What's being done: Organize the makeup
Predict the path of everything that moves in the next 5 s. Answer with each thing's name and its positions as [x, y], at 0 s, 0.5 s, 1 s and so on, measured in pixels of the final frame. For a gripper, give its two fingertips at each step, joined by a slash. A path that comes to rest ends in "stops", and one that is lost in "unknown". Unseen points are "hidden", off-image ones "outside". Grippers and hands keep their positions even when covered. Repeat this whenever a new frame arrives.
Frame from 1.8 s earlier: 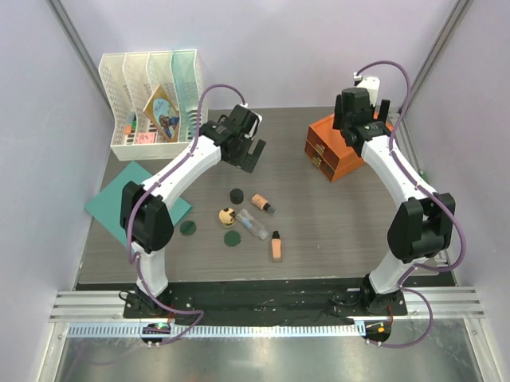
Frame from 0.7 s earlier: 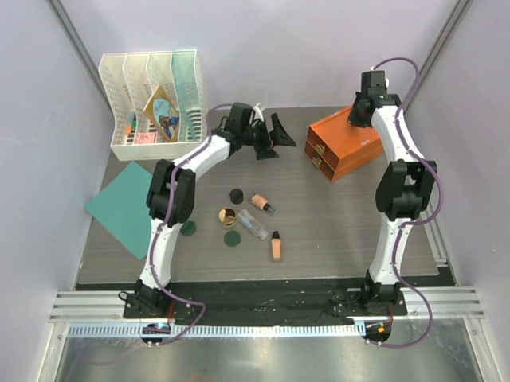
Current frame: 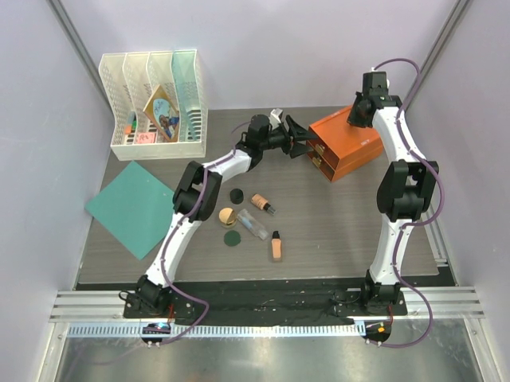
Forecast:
upper clear drawer with gold knob: [342, 138] [342, 138] [342, 138] [333, 143] [317, 150] stops
robot's left gripper: [313, 148]/[317, 137] [316, 154]/[320, 145] [321, 146]/[322, 145] [309, 152]/[310, 150] [290, 163]/[291, 161] [281, 177]/[292, 162] [255, 165]/[274, 161] [247, 193]/[268, 200] [249, 193]/[266, 210] [260, 201]/[273, 221] [262, 203]/[270, 214]

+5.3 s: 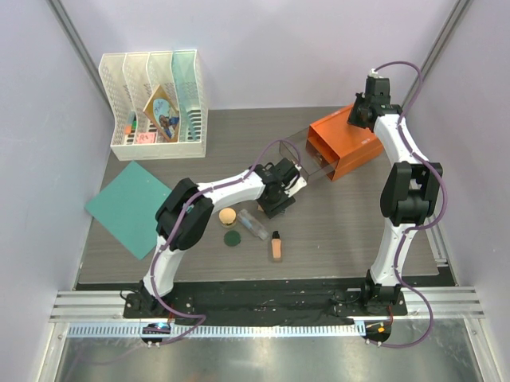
round foundation pump bottle: [271, 209] [269, 209] hidden hidden [299, 133] [306, 132] [312, 139] [320, 163] stops
robot's left gripper: [261, 202]/[270, 214] [260, 202]/[269, 213] [256, 194]/[266, 205] [269, 151]/[283, 161] [286, 136]/[300, 142] [298, 135]/[312, 138] [305, 144]/[318, 147] [303, 149]/[322, 154] [292, 136]/[313, 145] [247, 194]/[268, 208] [262, 216]/[281, 228]

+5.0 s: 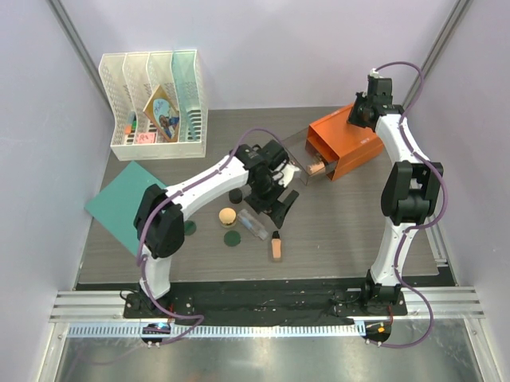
square foundation bottle with black cap: [276, 246] [276, 246] [276, 246] [276, 246] [276, 246] [283, 248] [282, 246] [284, 196] [289, 161] [300, 156] [306, 154]
robot's left gripper: [262, 214]/[281, 226] [250, 221]/[265, 239] [257, 227]/[278, 237] [257, 233]/[280, 241] [265, 238]/[289, 245] [285, 249]/[293, 251] [281, 248]/[288, 250] [296, 190]/[304, 192] [286, 154]/[293, 154] [306, 148]/[313, 147] [306, 148]/[312, 146]
robot's right gripper: [346, 124]/[346, 124] [346, 124]/[346, 124] [346, 124]/[346, 124] [346, 123]/[346, 123] [341, 126]/[341, 126] [335, 135]/[335, 135] [334, 136]/[334, 136] [336, 136]/[336, 136] [336, 134]/[336, 134] [346, 136]/[346, 136] [347, 137]/[347, 137]

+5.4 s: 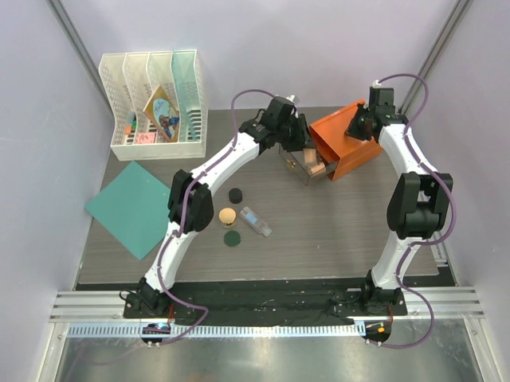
clear bottle with blue label: [256, 221] [256, 221] [256, 221] [256, 221] [256, 221] hidden [257, 220] [258, 213] [283, 175] [303, 145] [310, 145]
robot's left gripper: [308, 148]/[315, 146] [305, 146]/[322, 140] [293, 145]/[312, 142] [234, 202]/[258, 208] [244, 202]/[264, 220] [246, 205]/[258, 229] [254, 214]/[260, 230] [256, 214]/[260, 222] [290, 150]/[298, 157] [298, 139]/[307, 142] [317, 134]/[325, 134]

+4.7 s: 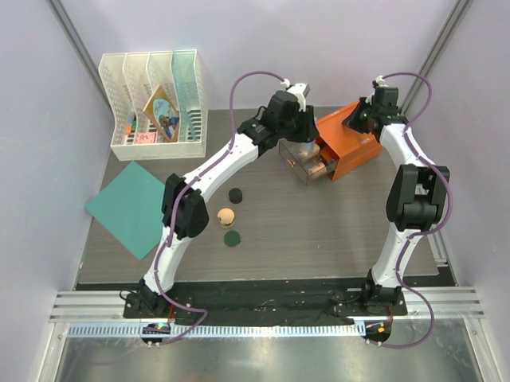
upper clear drawer with gold knob: [316, 151] [316, 151] [316, 151] [316, 151] [316, 151] [325, 146] [336, 141] [342, 138] stops
round foundation pump bottle: [321, 169] [321, 169] [321, 169] [321, 169] [322, 168] [328, 164] [335, 160] hidden hidden hidden hidden
square foundation bottle with black cap: [312, 150] [312, 150] [311, 149] [311, 148] [311, 148] [318, 144] [326, 140] hidden hidden hidden hidden
clear bottle with blue label: [306, 139] [315, 150] [314, 156] [314, 158] [314, 158] [322, 154] [330, 150] hidden hidden hidden hidden
robot's left gripper: [310, 133]/[318, 134] [315, 144]/[324, 144] [308, 144]/[331, 141] [287, 129]/[287, 129] [283, 161]/[283, 161] [297, 155]/[297, 155] [317, 146]/[317, 146] [314, 155]/[314, 155] [310, 161]/[315, 157] [312, 160]/[320, 155] [314, 162]/[320, 158]

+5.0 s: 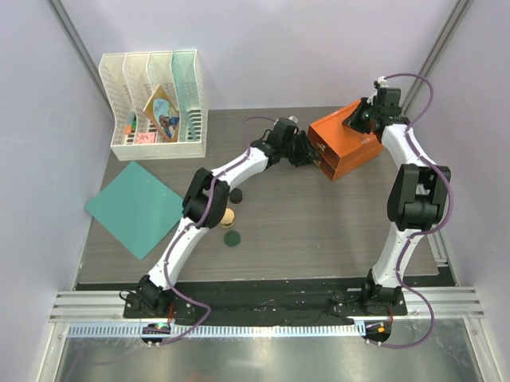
lower clear drawer with gold knob: [339, 150] [339, 150] [338, 151] [326, 157] [311, 165] stops
robot's left gripper: [314, 162]/[321, 158] [314, 159]/[320, 156] [315, 160]/[318, 159] [301, 167]/[302, 166] [283, 178]/[286, 177] [272, 167]/[285, 167] [231, 184]/[250, 186] [227, 197]/[244, 200] [232, 196]/[244, 197] [251, 163]/[263, 163] [287, 169]/[298, 169]

